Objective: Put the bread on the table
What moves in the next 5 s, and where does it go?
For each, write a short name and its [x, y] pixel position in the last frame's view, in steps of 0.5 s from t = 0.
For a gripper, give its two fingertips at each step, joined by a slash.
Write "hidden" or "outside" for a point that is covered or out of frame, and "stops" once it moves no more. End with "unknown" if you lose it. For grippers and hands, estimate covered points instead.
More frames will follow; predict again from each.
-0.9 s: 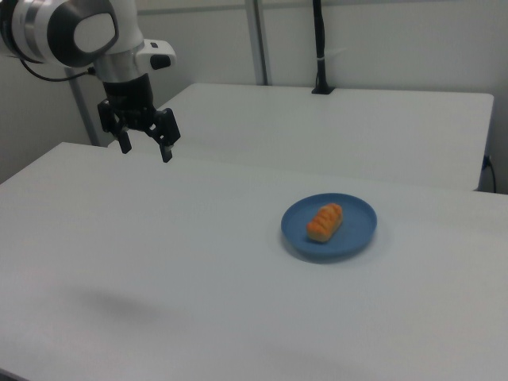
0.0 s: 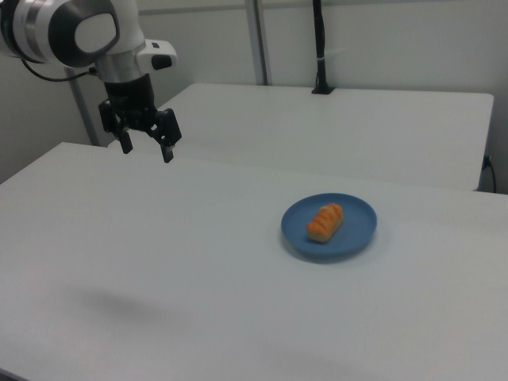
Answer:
golden braided bread: [325, 222] [325, 222] [325, 222] [325, 222] [325, 222] [325, 222] [325, 222] [325, 222] [325, 220] [326, 217] [312, 189]
gripper: [168, 160]/[130, 151] [168, 160]/[130, 152] [186, 159]/[149, 151] [233, 148]/[196, 142] [289, 164]/[254, 159] [334, 189]/[299, 181] [341, 217]/[310, 207] [341, 225]/[311, 213] [334, 228]/[316, 220] [332, 220]/[320, 216] [322, 189]/[309, 184]

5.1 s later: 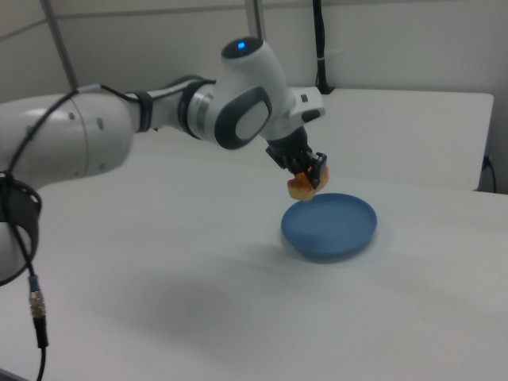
golden braided bread: [308, 181] [306, 202] [325, 260] [349, 327] [359, 345] [366, 355] stops
gripper: [316, 185]/[303, 181] [312, 201]/[295, 198] [348, 272]/[327, 267] [362, 335]/[340, 328] [382, 359]/[359, 351] [382, 364]/[354, 354] [385, 342]/[337, 327] [336, 253]/[294, 235] [250, 186]/[217, 164] [170, 157]/[141, 138] [147, 155]/[114, 143]

